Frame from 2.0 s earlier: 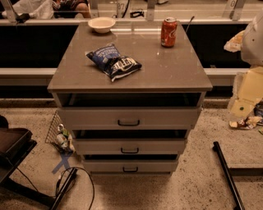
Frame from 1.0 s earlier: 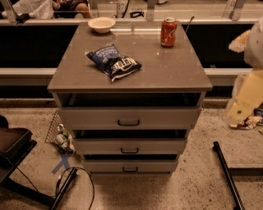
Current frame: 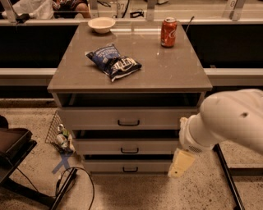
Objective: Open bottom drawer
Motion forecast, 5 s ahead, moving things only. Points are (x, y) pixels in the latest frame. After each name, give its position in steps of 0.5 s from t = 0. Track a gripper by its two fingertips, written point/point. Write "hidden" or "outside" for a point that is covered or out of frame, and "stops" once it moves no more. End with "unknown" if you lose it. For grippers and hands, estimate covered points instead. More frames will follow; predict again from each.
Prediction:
robot gripper: (182, 119)/(173, 176) (168, 125)/(157, 176) (162, 120)/(150, 167) (156, 124)/(145, 172) (154, 141)/(146, 190) (157, 158)/(145, 202) (159, 170)/(141, 208) (153, 178)/(139, 208) (152, 180)/(139, 208) (144, 176)/(133, 208) (135, 172)/(127, 208)

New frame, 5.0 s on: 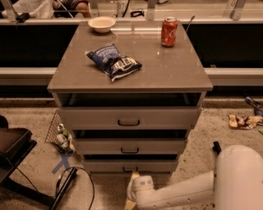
grey drawer with black handle: (130, 164) (130, 164) (130, 164) (130, 164) (130, 165) (130, 166) (130, 170) (130, 172) (130, 173) stops
robot gripper: (135, 172)/(127, 208) (130, 168)/(126, 204) (129, 167)/(128, 201) (129, 166)/(131, 199) (129, 168)/(132, 195) (129, 170)/(132, 191) (129, 178)/(131, 188) (129, 182)/(131, 189) (129, 184)/(131, 190) (129, 186)/(131, 192) (129, 188)/(131, 193)

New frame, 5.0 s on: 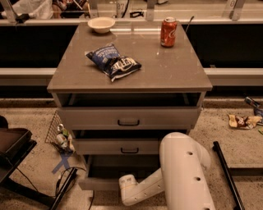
robot gripper: (129, 188)/(131, 193) (130, 189)/(131, 194) (130, 190)/(131, 195) (130, 190)/(132, 195) (130, 190)/(132, 195) (130, 190)/(132, 195) (130, 190)/(132, 195) (130, 190)/(132, 200) (132, 190)/(134, 202) (135, 191)/(137, 203) (138, 192)/(139, 205)

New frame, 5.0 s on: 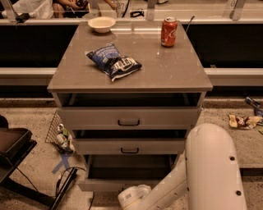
grey drawer with black handle: (130, 175) (130, 175) (130, 175) (130, 175) (130, 175) (130, 175) (130, 175) (130, 175) (130, 175) (130, 180) (130, 184)
robot gripper: (138, 192)/(139, 205) (155, 181)/(155, 191) (158, 177)/(158, 186) (156, 177)/(157, 184) (156, 175)/(156, 181) (155, 174)/(155, 179) (152, 174)/(153, 179) (151, 174)/(151, 179) (148, 177)/(149, 180) (149, 188)/(150, 191) (152, 196)/(153, 199)

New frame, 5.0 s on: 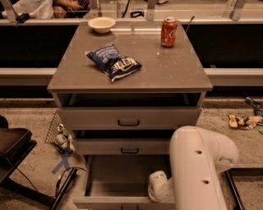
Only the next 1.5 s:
grey drawer with black handle: (130, 184) (130, 189) stops
robot gripper: (152, 196)/(153, 199) (155, 204)/(156, 207) (156, 207)/(157, 208) (156, 207)/(157, 208)

